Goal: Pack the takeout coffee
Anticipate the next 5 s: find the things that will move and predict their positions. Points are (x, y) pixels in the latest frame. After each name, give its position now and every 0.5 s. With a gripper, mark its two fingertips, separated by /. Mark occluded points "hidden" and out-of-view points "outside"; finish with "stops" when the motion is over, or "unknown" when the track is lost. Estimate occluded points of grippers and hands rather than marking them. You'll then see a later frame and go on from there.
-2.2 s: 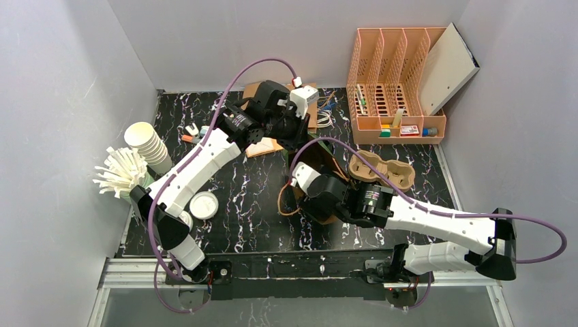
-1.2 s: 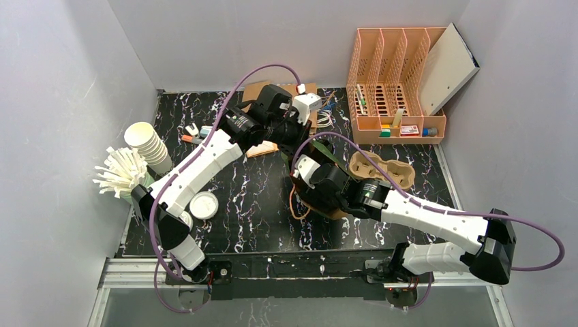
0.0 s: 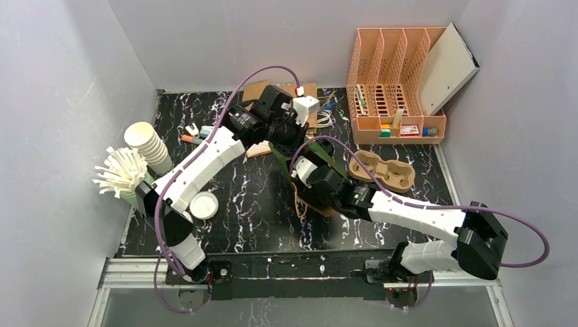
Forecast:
green paper bag with handles: (312, 177) (318, 178) (323, 180) (327, 188) (327, 190) (324, 185) (315, 172) (317, 173) stops
left gripper: (289, 155)/(294, 153) (292, 155)/(298, 152) (296, 157)/(301, 154) (297, 159)/(301, 156) (295, 157)/(300, 154) (292, 153)/(297, 151) (288, 156)/(293, 153) (288, 164)/(293, 162) (285, 167)/(290, 164) stops
right gripper: (302, 191)/(314, 177) (305, 190)/(318, 176) (308, 192)/(321, 178) (314, 194)/(328, 180) (315, 194)/(329, 180) (313, 192)/(327, 179) (309, 187)/(323, 173) (312, 188)/(326, 175) stops

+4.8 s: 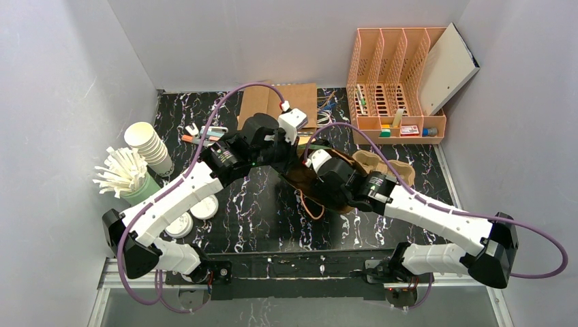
left gripper: (285, 168)/(291, 165) (285, 169)/(290, 166) (283, 167)/(289, 165) (282, 165)/(287, 163) stops
right gripper: (313, 191)/(327, 178) (313, 190)/(326, 177) (312, 188)/(326, 176) (314, 190)/(330, 179) (317, 191)/(333, 182) (317, 191)/(335, 183) (317, 190)/(334, 182) (317, 189)/(335, 182) (317, 188)/(336, 182) (320, 186)/(338, 182) (323, 183)/(340, 181)

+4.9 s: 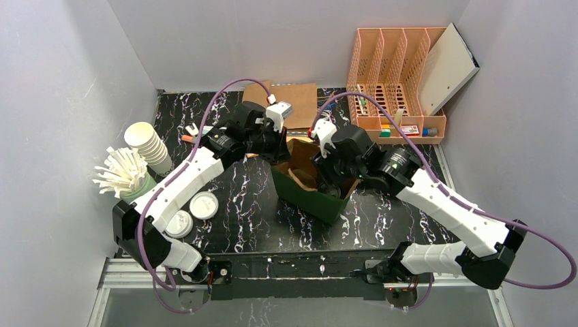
green paper bag with handles: (313, 182) (313, 181) (315, 181) (313, 180) (312, 178) (312, 172) (315, 167) (318, 171) (313, 170) stops
right gripper: (322, 184)/(340, 182) (323, 173)/(336, 179) (323, 156)/(337, 166) (320, 174)/(336, 177) (319, 187)/(334, 182) (320, 186)/(332, 175) (322, 186)/(333, 174) (323, 188)/(335, 176) (320, 186)/(332, 174) (317, 184)/(330, 173) (316, 181)/(330, 172)

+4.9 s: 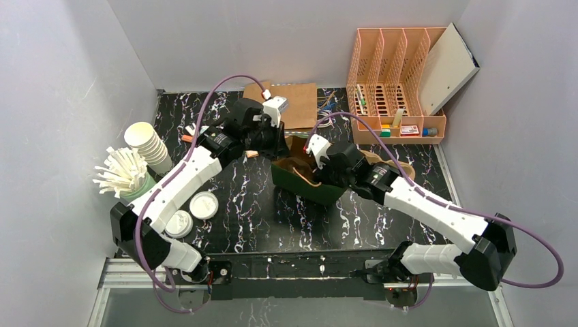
green paper bag with handles: (310, 171) (310, 176) (309, 176) (309, 176) (309, 176) (309, 172) (294, 166) (272, 160) (253, 153) (238, 148) (238, 148)
cup with black lid: hidden hidden hidden hidden hidden (325, 173) (312, 170) (291, 163) (272, 157) (258, 152) (258, 152)
left gripper: (277, 158)/(283, 155) (279, 155)/(284, 154) (278, 155)/(283, 154) (277, 155)/(283, 154) (277, 155)/(283, 154) (274, 150)/(279, 149) (258, 145)/(264, 144) (237, 134)/(244, 133) (218, 117)/(229, 116) (194, 105)/(207, 103) (154, 106)/(168, 104)
right gripper: (316, 181)/(330, 172) (318, 182)/(332, 174) (317, 182)/(332, 174) (317, 182)/(331, 174) (316, 175)/(333, 175) (309, 156)/(326, 166) (296, 135)/(313, 150) (289, 122)/(304, 138) (288, 118)/(303, 135) stops

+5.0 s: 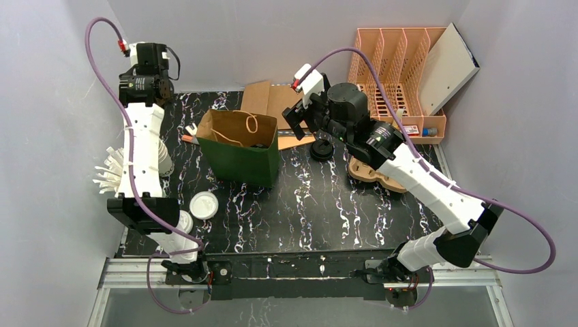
stack of white paper cups: (151, 150) (151, 150) (151, 150) (152, 150) (158, 146) (163, 144) (169, 148) (177, 154) (182, 159) (174, 160) (168, 157)
left gripper: (154, 106)/(168, 104) (151, 112)/(164, 110) (148, 118)/(161, 116) (145, 125)/(157, 123) (142, 125)/(154, 123) (141, 125)/(153, 123) (150, 125)/(162, 123) (172, 129)/(184, 128) (189, 132)/(200, 132) (188, 130)/(200, 130) (185, 119)/(197, 119)

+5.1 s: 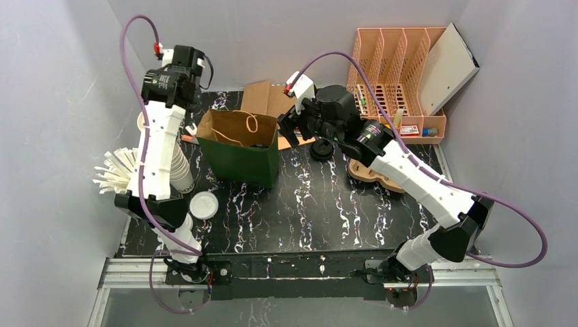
stack of white paper cups: (168, 155) (172, 167) stops
green paper coffee cup: hidden (168, 104) (205, 59) (278, 95) (333, 131) (325, 176) hidden hidden hidden (295, 203) (295, 203)
left gripper: (183, 110)/(194, 110) (166, 103)/(174, 99) (190, 70)/(192, 61) (263, 99)/(267, 91) (324, 131)/(330, 125) (323, 176)/(329, 172) (303, 200)/(309, 196) (303, 208)/(309, 204) (291, 211)/(301, 205) (248, 197)/(259, 186) (231, 187)/(242, 176)
right gripper: (281, 122)/(296, 145) (280, 118)/(295, 143) (290, 114)/(301, 139) (343, 132)/(359, 135) (364, 138)/(380, 144) (366, 143)/(381, 148) (358, 142)/(373, 146) (357, 146)/(372, 150) (356, 149)/(372, 153) (354, 151)/(370, 155) (353, 154)/(370, 158)

